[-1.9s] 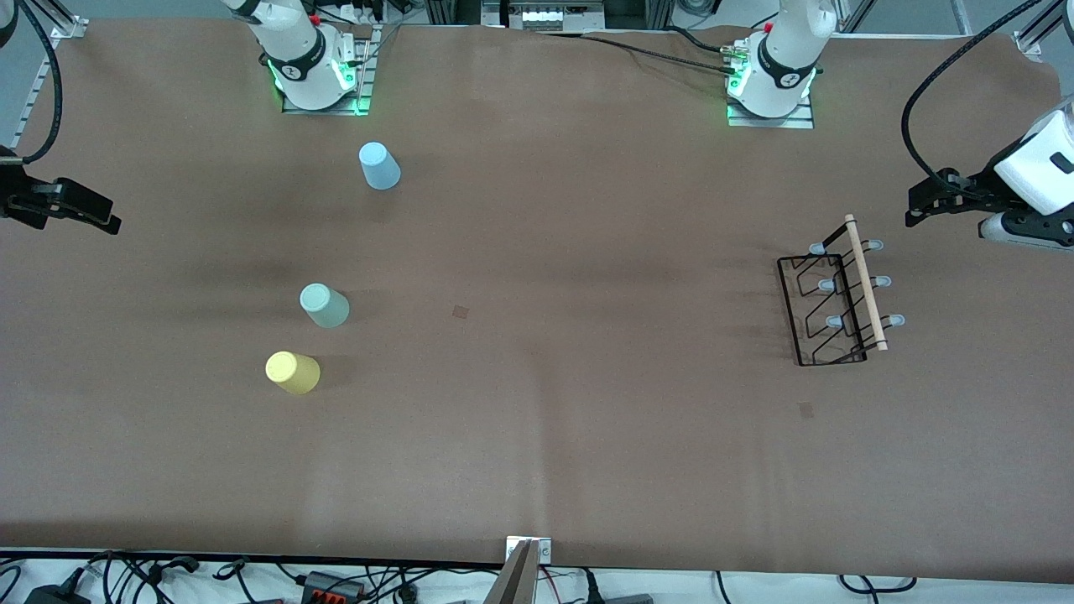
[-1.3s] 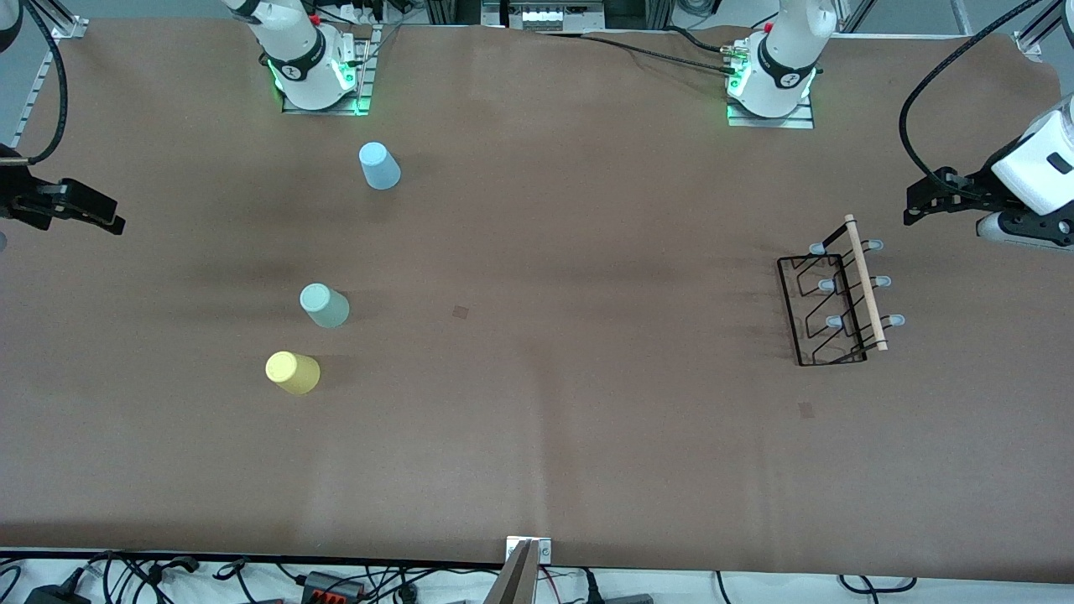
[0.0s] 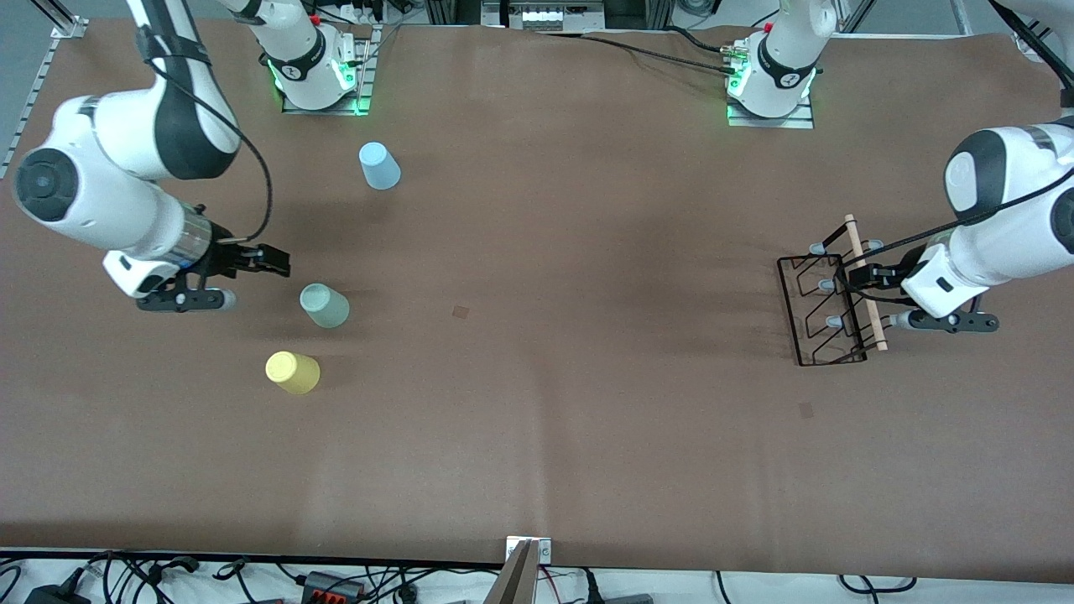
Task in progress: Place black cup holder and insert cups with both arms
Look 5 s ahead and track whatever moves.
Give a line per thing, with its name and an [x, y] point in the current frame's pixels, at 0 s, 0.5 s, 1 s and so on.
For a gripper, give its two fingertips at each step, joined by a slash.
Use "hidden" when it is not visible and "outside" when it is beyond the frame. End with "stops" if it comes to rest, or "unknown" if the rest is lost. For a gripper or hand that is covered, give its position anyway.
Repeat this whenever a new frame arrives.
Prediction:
black wire cup holder with wooden handle: [834, 299] [834, 299] [834, 298] [808, 292] [679, 281] [625, 280] [580, 279] [542, 279] stops
pale green cup: [324, 305] [324, 305] [324, 305] [324, 305] [324, 305] [326, 301] [327, 295] [337, 286] [393, 258] [449, 231] [501, 208]
robot's left gripper: [852, 287]/[899, 289] [846, 283]/[870, 284] [858, 283]/[866, 283] [835, 273]/[844, 275] [692, 259]/[701, 261] [586, 248]/[594, 249] [544, 253]/[553, 254] [530, 255]/[549, 258] [575, 244]/[629, 249] [729, 267]/[790, 279] [813, 283]/[872, 290]
robot's right gripper: [236, 274]/[286, 272] [272, 287]/[318, 286] [282, 295]/[326, 294] [294, 296]/[337, 297] [298, 295]/[340, 296] [306, 297]/[335, 297] [296, 294]/[326, 294] [311, 274]/[344, 274] [340, 259]/[371, 264] [447, 185]/[479, 194] [487, 191]/[517, 200]

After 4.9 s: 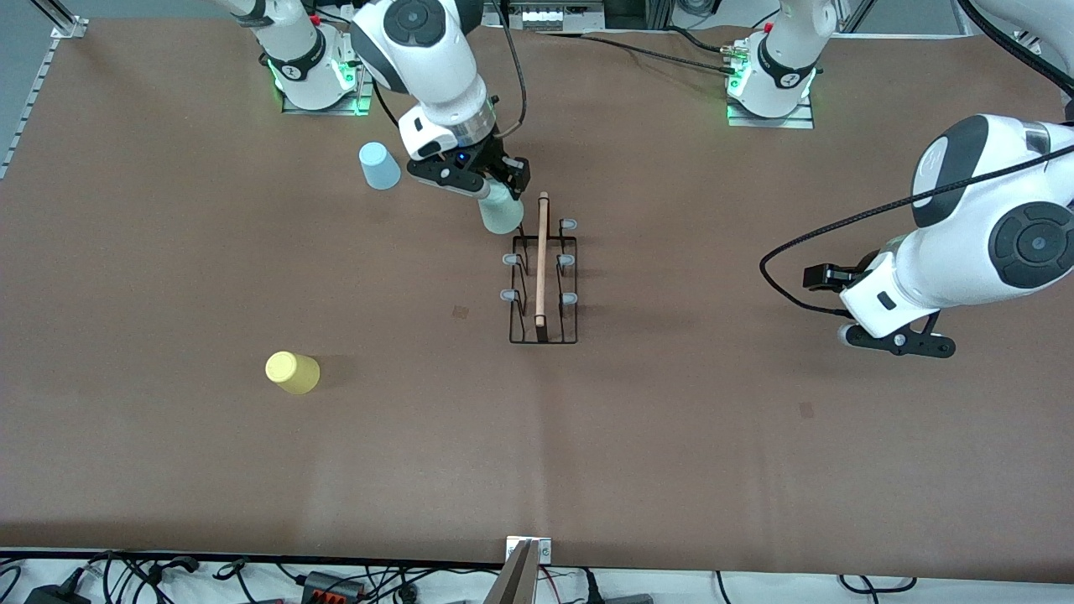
pale green cup: [498, 206] [515, 217] [517, 229] stops
robot's left gripper: [814, 284]/[873, 291] [818, 279]/[878, 286] [856, 282]/[915, 295] [911, 262]/[973, 276] [927, 243]/[997, 254] [910, 225]/[978, 237] [905, 222]/[972, 235] stops
robot's right gripper: [485, 188]/[516, 196] [502, 199]/[531, 207] [488, 204]/[531, 215] [349, 252]/[400, 254] [244, 318]/[295, 306] [236, 363]/[285, 350] [245, 379]/[292, 367] [246, 382]/[293, 372] [250, 382]/[297, 371] [265, 377]/[307, 366] [272, 374]/[303, 366]

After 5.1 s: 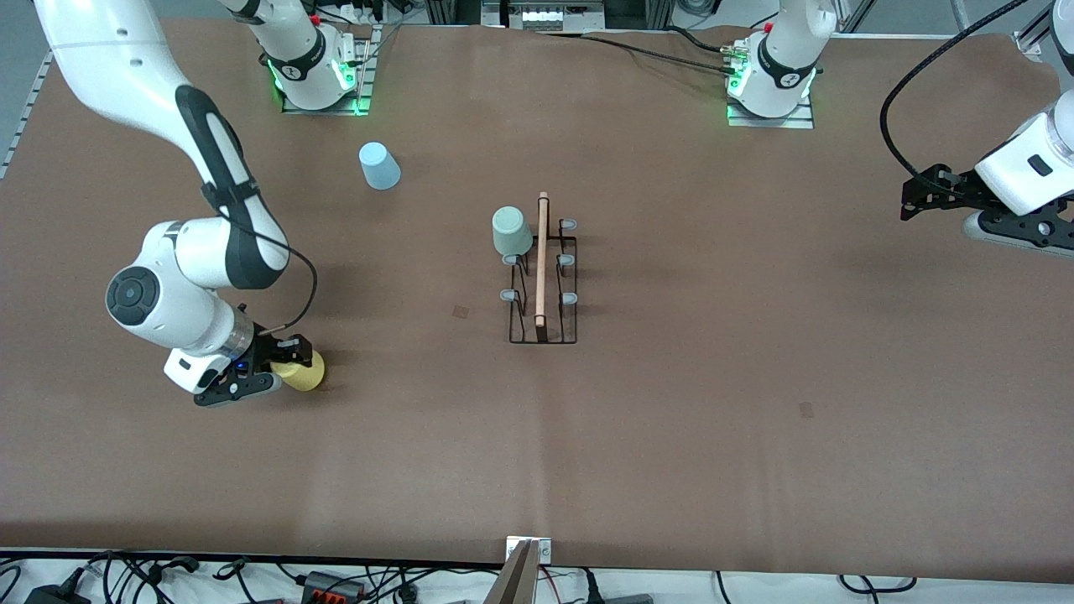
yellow cup: [299, 367] [416, 311] [491, 274] [504, 290] [509, 298] stops
robot's right gripper: [275, 371]/[307, 363] [392, 304]/[426, 308] [473, 260]/[507, 268] [484, 278]/[517, 285] [486, 286]/[522, 293] [391, 286]/[442, 302] [109, 257]/[167, 273] [42, 210]/[105, 225] [63, 225]/[130, 227] [74, 228]/[139, 232] [75, 223]/[141, 228]

